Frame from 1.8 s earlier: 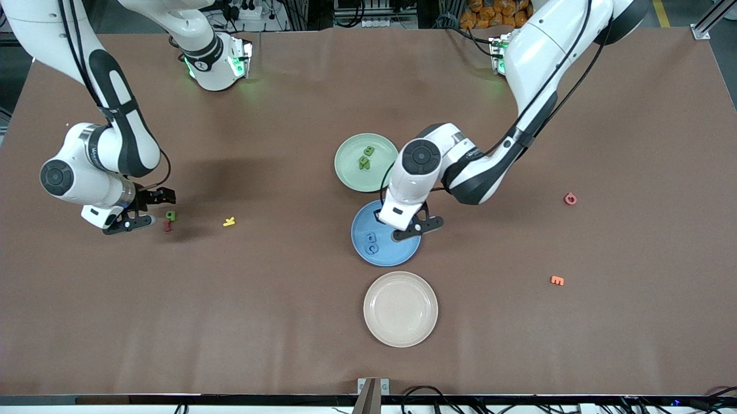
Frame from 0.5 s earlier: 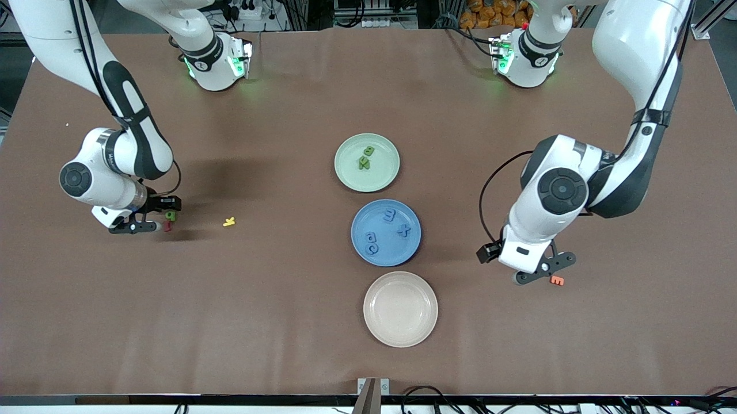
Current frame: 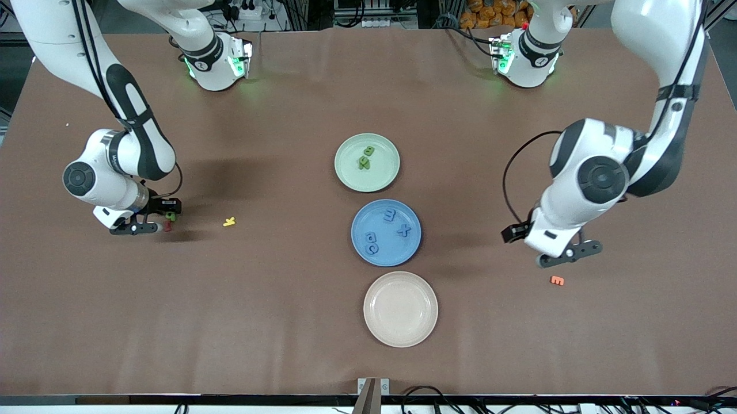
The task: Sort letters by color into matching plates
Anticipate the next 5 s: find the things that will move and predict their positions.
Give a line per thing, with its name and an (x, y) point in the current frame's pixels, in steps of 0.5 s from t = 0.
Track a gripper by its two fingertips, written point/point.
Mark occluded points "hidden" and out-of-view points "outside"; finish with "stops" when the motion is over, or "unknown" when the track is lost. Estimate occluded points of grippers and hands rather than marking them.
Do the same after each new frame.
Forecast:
small green letter: (170, 215) (171, 215) (171, 214) (176, 213) (187, 212) (210, 210) (246, 205) (279, 196) (303, 187) (324, 177) (342, 166)
robot's left gripper: (510, 240)/(544, 230) (559, 206)/(596, 200) (581, 191)/(622, 186) (601, 177)/(647, 177) (615, 160)/(665, 162) (612, 155)/(661, 158) stops
robot's right gripper: (162, 211)/(178, 210) (164, 212)/(178, 211) (168, 212)/(176, 211) (166, 209)/(174, 208) (172, 205)/(180, 206) (207, 202)/(215, 204) (247, 196)/(255, 198) (278, 186)/(286, 189) (303, 178)/(311, 181) (322, 170)/(329, 174) (341, 158)/(348, 162)

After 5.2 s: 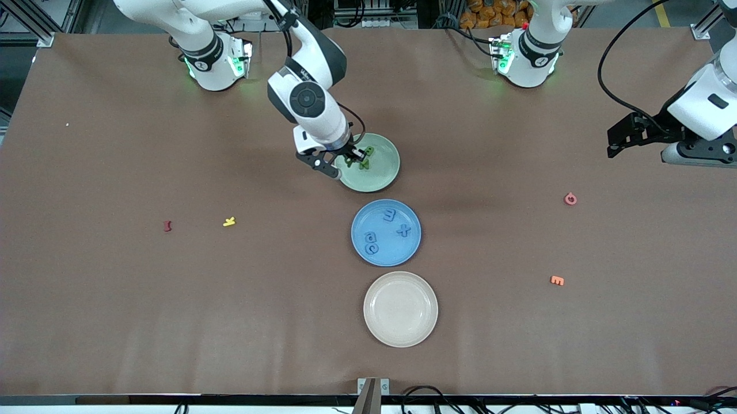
small green letter: (348, 162) (364, 155) stops
robot's right gripper: (348, 155)/(355, 158) (364, 149)/(370, 153) (364, 152)/(371, 156) (363, 153)/(371, 157) (357, 149)/(378, 162) (344, 146)/(368, 163) (320, 138)/(347, 157) (273, 136)/(305, 154) (203, 139)/(240, 154) (137, 141)/(179, 149) (96, 145)/(141, 150)

